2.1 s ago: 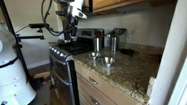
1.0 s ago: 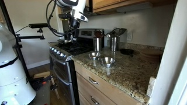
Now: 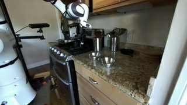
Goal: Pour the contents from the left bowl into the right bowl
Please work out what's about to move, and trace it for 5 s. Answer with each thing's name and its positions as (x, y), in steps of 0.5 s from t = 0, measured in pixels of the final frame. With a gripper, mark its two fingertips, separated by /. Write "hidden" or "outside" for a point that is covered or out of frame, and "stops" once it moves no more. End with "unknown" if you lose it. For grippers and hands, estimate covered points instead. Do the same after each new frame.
gripper: (81, 47)/(76, 46) (84, 48)/(79, 47) (88, 49)/(83, 48) (90, 51)/(85, 50) (92, 52)/(87, 51) (92, 54)/(87, 53) (93, 55)/(88, 54) stops

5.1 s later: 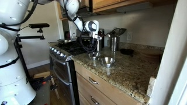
small steel bowl: (94, 56) (95, 56) (96, 56) (98, 56) (99, 56) (100, 56) (100, 55) (101, 54) (102, 53) (103, 53) (102, 52)
beige food pieces: hidden hidden (96, 57) (98, 57) (99, 58) (99, 57) (100, 57) (100, 56) (101, 55) (102, 54) (102, 53)
gripper: (93, 56)/(89, 55) (92, 56)/(90, 56) (92, 56)/(91, 55) (95, 56)/(94, 56) (96, 56)/(95, 56) (97, 54)/(96, 54) (97, 54)/(96, 54) (98, 53)/(97, 53) (98, 51)/(97, 51) (99, 51)/(98, 51) (99, 50)/(99, 50)

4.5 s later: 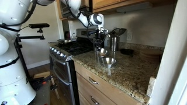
small steel bowl: (103, 53) (102, 51) (101, 50) (101, 51) (102, 51) (102, 51) (103, 49) (103, 49) (103, 50) stops
gripper: (99, 51)/(98, 51) (99, 50)/(99, 50) (98, 48)/(97, 48) (97, 49)/(96, 49) (98, 50)/(97, 50) (98, 50)/(97, 50) (99, 47)/(98, 47) (99, 47)/(98, 46) (99, 48)/(98, 48) stops

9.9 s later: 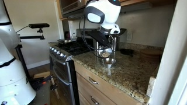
beige food pieces: (105, 55) (105, 55) (105, 56) (105, 57) (105, 57) (104, 57) (104, 57) (104, 57) (105, 58) (107, 61) (108, 64)

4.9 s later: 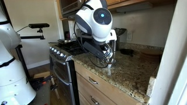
gripper: (100, 50)/(99, 49) (101, 49)/(99, 49) (101, 49)/(100, 48) (101, 49)/(99, 48) (101, 49)/(99, 48) (101, 49)/(100, 49) (101, 52)/(100, 51) (102, 53)/(100, 52) stops

